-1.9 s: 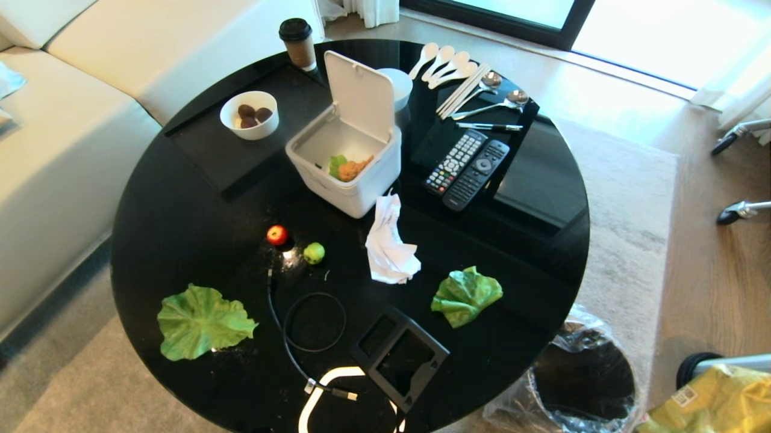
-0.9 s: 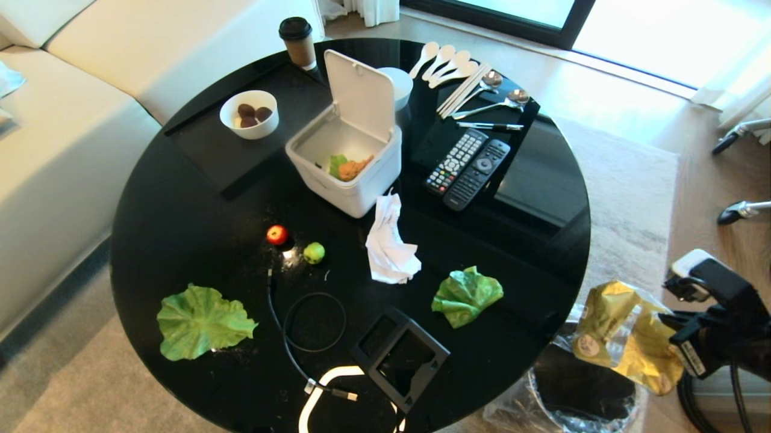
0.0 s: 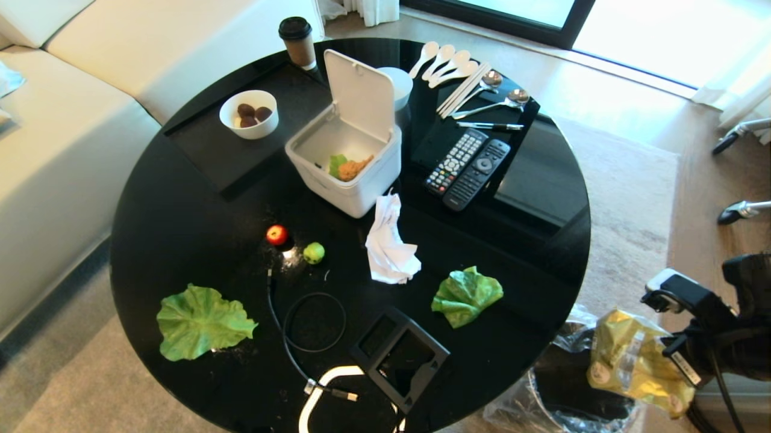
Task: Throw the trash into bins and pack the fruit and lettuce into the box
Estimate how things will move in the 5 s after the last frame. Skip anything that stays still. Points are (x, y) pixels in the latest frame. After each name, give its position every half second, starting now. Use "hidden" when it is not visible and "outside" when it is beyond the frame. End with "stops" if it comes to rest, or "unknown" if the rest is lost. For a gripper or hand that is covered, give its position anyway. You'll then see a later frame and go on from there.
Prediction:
yellow foil snack bag: (641, 362) (623, 379) (617, 382) (613, 380) (610, 369) (605, 357) (599, 353) stops
robot's right gripper: (674, 333) (653, 350) (639, 352) (636, 353) (632, 337) (630, 327) (627, 319) (619, 321) stops

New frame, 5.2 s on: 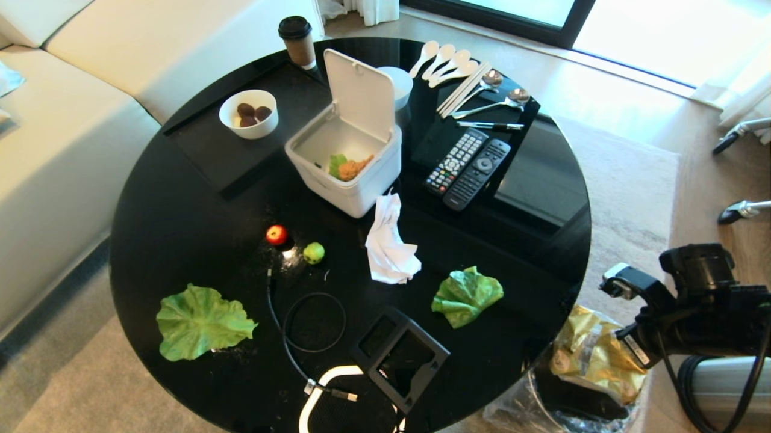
yellow foil snack bag: (598, 354) (600, 372) (589, 371) (577, 368) (549, 383) stops
robot's right gripper: (623, 326) (626, 344) (622, 345) (622, 347) (628, 343) (645, 336) (651, 329) (659, 319) (672, 322) (693, 316) (723, 320)

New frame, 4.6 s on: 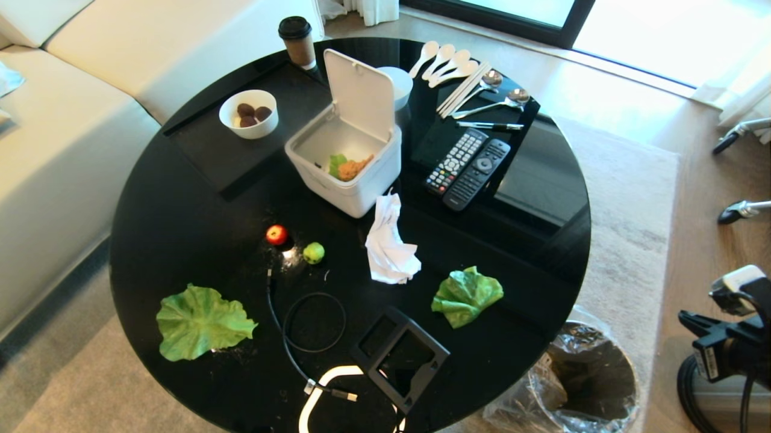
robot's right gripper: (698, 318) (730, 324) (760, 353) outside outside outside outside stops

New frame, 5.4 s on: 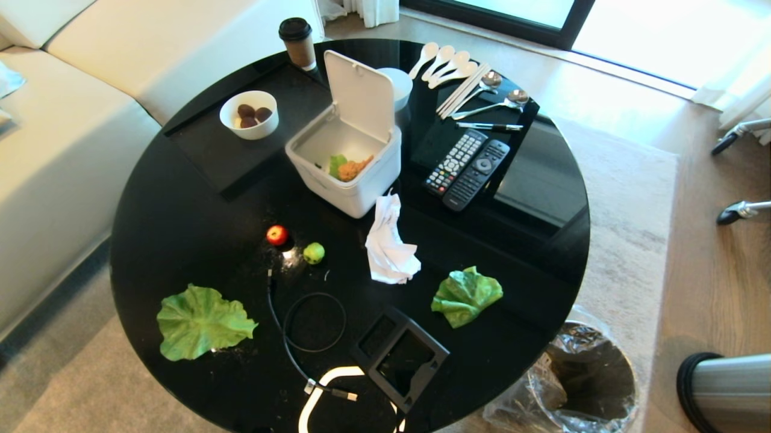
robot's left gripper: outside outside outside outside (115, 315) (201, 275) (243, 267) (270, 256) (298, 257) (305, 262) (306, 258)

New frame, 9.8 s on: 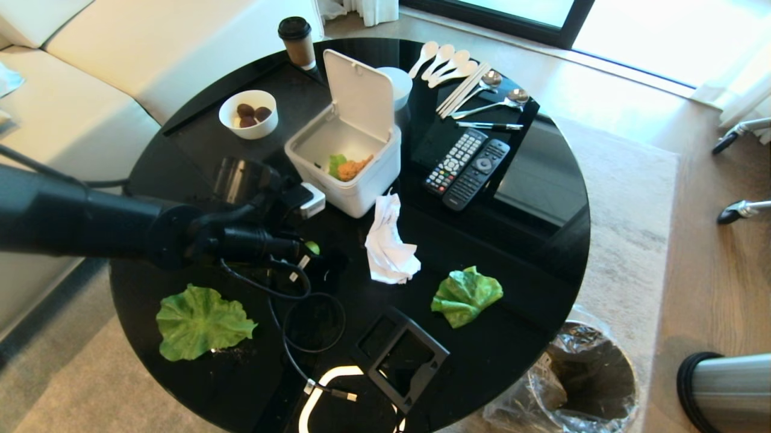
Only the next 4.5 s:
small green fruit: (310, 251) (289, 221) (268, 186) (255, 148) (285, 133) (310, 137) (319, 143) (330, 167) stops
robot's left gripper: (306, 262) (296, 242) (259, 200) (245, 158) (280, 141) (308, 147) (313, 149) (314, 149) (306, 131) (268, 156)

